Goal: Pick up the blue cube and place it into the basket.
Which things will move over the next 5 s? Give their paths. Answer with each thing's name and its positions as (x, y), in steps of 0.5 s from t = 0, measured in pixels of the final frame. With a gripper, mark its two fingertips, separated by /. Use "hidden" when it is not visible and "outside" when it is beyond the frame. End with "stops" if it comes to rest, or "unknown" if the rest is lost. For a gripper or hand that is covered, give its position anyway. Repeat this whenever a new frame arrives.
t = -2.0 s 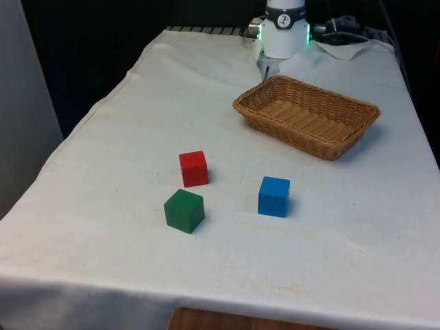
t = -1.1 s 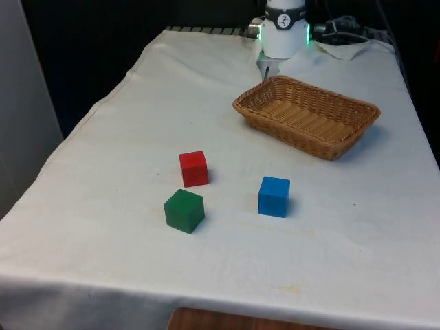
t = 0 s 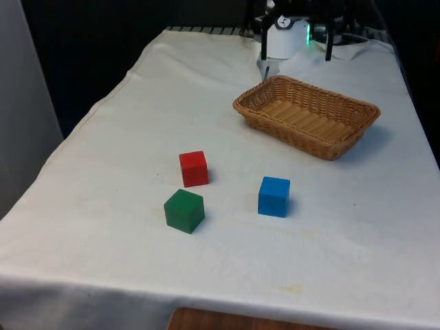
blue cube: (274, 197) (274, 197) (274, 197) (274, 197) (274, 197) (274, 197) (274, 197) (274, 197) (271, 196) (266, 196) (265, 185)
black robot gripper: (263, 58)/(328, 60) (265, 96)/(327, 98) (262, 112)/(323, 114) (260, 129)/(319, 131) (258, 148)/(316, 150) (257, 167)/(313, 170) (256, 181)/(310, 185) (251, 190)/(304, 195) (245, 199)/(292, 204) (246, 204)/(281, 208) (248, 195)/(280, 198)

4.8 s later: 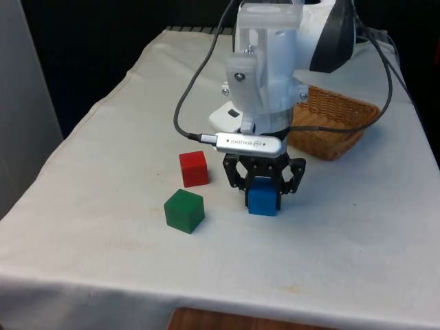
blue cube: (263, 195) (267, 168) (271, 139) (276, 110) (280, 81) (290, 67) (299, 52) (308, 39) (310, 34) (311, 35) (312, 53)
black robot gripper: (247, 206)/(278, 209) (250, 179)/(283, 182) (254, 150)/(287, 153) (258, 122)/(292, 124) (263, 93)/(297, 96) (272, 79)/(306, 81) (282, 64)/(315, 66) (290, 49)/(322, 52) (292, 44)/(324, 47) (295, 44)/(325, 46) (296, 63)/(325, 65)

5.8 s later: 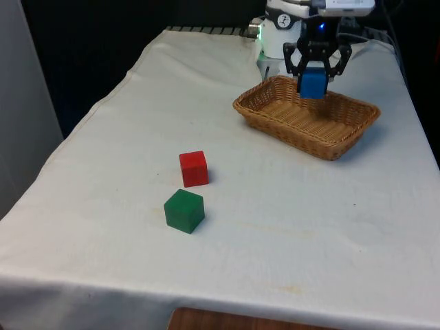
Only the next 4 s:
blue cube: (313, 82) (313, 99) (312, 109) stops
black robot gripper: (298, 92)/(326, 94) (298, 108)/(325, 110) (297, 114)/(326, 116) (294, 108)/(328, 110) (290, 101)/(330, 103) (288, 92)/(332, 93) (284, 83)/(330, 84) (274, 78)/(324, 80) (267, 72)/(318, 74)

